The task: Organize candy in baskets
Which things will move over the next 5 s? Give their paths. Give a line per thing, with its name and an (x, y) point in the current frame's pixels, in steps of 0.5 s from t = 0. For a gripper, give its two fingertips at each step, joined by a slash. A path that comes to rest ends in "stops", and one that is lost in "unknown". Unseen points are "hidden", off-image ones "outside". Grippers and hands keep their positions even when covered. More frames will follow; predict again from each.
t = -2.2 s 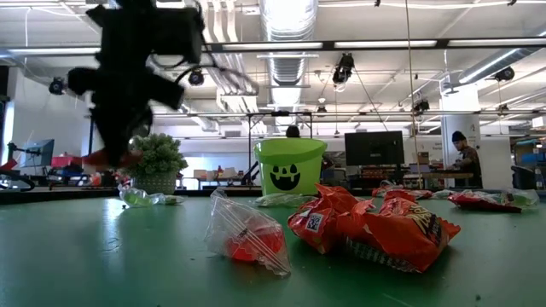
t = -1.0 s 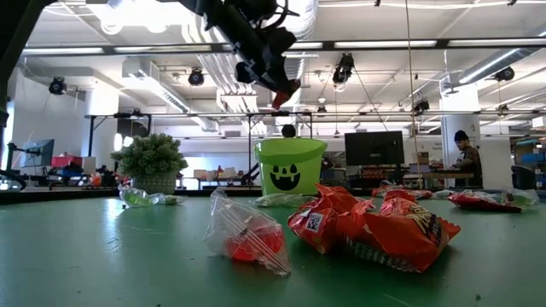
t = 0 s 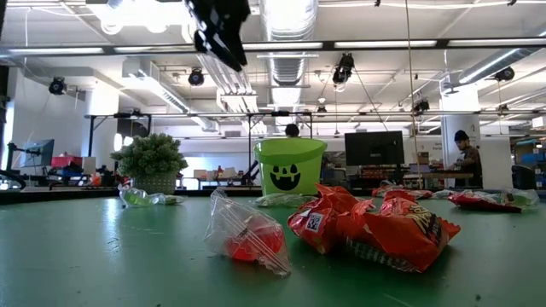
pink candy in clear wrapper: (398, 192) (398, 192) (398, 192) (398, 192) (399, 192) (400, 192) (401, 191) (410, 148) (431, 96) (476, 47) hidden
robot's left gripper: (240, 69)/(245, 64) (209, 39)/(212, 33) (195, 28)/(195, 22) (193, 28)/(193, 22) (191, 29)/(191, 23) (187, 32)/(187, 25) (184, 33)/(184, 27) stops
robot's right gripper: (395, 2)/(401, 2) (383, 38)/(389, 36) (377, 85)/(385, 82) (397, 151)/(404, 149) (393, 175)/(400, 173) (401, 199)/(408, 196) (404, 194)/(404, 194) (413, 143)/(413, 143) (426, 92)/(426, 92) (477, 39)/(477, 39) outside

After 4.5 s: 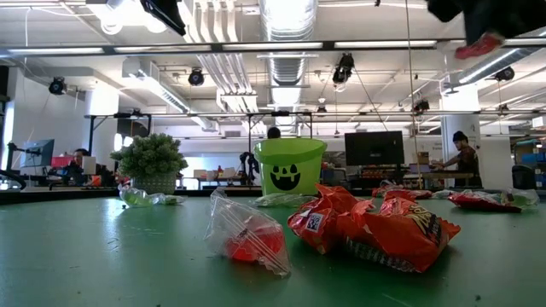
robot's left gripper: (184, 33)/(183, 28) (184, 33)/(183, 28) (183, 34)/(182, 28) (182, 34)/(181, 28) (176, 35)/(176, 28) (182, 60)/(182, 53) (194, 67)/(194, 61) (199, 52)/(198, 46) (202, 50)/(200, 45) stops
robot's right gripper: (477, 39)/(477, 39) outside outside outside outside (479, 2)/(483, 16) (413, 67)/(416, 70) (422, 96)/(431, 98) (462, 145)/(474, 145) (477, 173)/(488, 173) (494, 201)/(508, 200)

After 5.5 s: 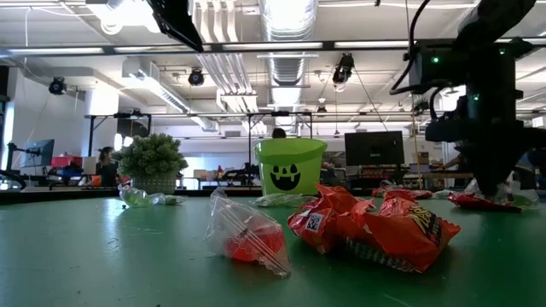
teal candy in clear wrapper: (489, 192) (466, 117) (453, 72) hidden hidden hidden hidden hidden hidden hidden hidden
robot's left gripper: (202, 50)/(201, 44) (198, 51)/(196, 45) (197, 51)/(197, 45) (198, 51)/(199, 44) (199, 47)/(199, 39) (190, 38)/(191, 28) (183, 28)/(185, 17) (191, 44)/(194, 32) (203, 44)/(203, 32) (206, 38)/(207, 25) (222, 53)/(232, 40)
robot's right gripper: (488, 192)/(489, 192) (452, 130)/(452, 130) (467, 14)/(468, 15) outside outside outside outside outside/(497, 13) (404, 39)/(415, 50) (389, 57)/(401, 65) (399, 54)/(403, 62)

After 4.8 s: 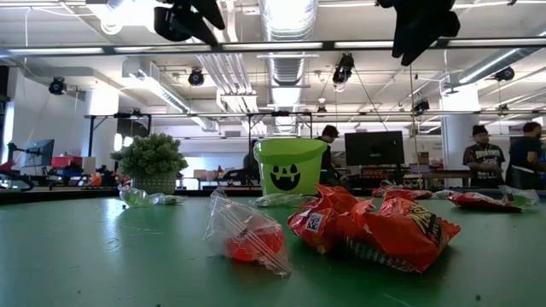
red candy packet with QR code: (324, 218) (324, 218) (324, 218) (324, 218) (324, 218) (322, 218) (312, 218) (307, 206) (309, 153) (297, 131) (285, 110)
robot's left gripper: (216, 43)/(222, 29) (235, 69)/(250, 54) (262, 77)/(288, 54) (279, 123)/(313, 96) (314, 167)/(355, 139) (311, 205)/(358, 188) (295, 232)/(319, 226) (300, 234)/(300, 234) (315, 160)/(315, 160) (299, 109)/(299, 109) (289, 85)/(289, 85)

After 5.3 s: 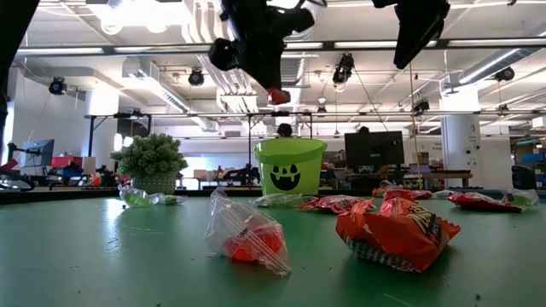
robot's left gripper: (278, 95)/(278, 95) (273, 109)/(273, 109) (271, 112)/(275, 110) (261, 85)/(263, 80) (230, 47)/(230, 41) (212, 32)/(212, 26) (207, 35)/(207, 28) (208, 38)/(208, 31) (205, 39)/(204, 32) stops
robot's right gripper: (396, 62)/(398, 67) (394, 62)/(399, 67) (387, 61)/(393, 67) (354, 84)/(360, 88) (329, 123)/(339, 126) (328, 159)/(338, 164) (333, 203)/(342, 203) (345, 226)/(350, 225) (343, 214)/(343, 214) (335, 186)/(341, 186) (316, 181)/(326, 183)

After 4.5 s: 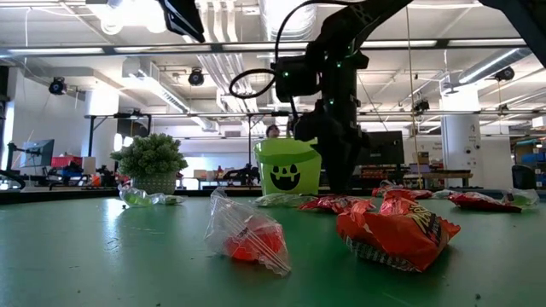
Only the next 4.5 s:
robot's left gripper: (202, 40)/(202, 33) (201, 40)/(200, 33) (199, 41)/(198, 34) (197, 41)/(196, 34) (195, 42)/(194, 35) (193, 42)/(192, 35) (189, 43)/(188, 36) (187, 44)/(185, 37) stops
robot's right gripper: (335, 186)/(341, 186) (316, 181)/(326, 183) (312, 187)/(323, 188) (311, 168)/(321, 170) (317, 194)/(327, 194) (334, 240)/(342, 235) (334, 237)/(334, 237) (324, 188)/(326, 188) (328, 162)/(335, 163) (317, 166)/(325, 167)

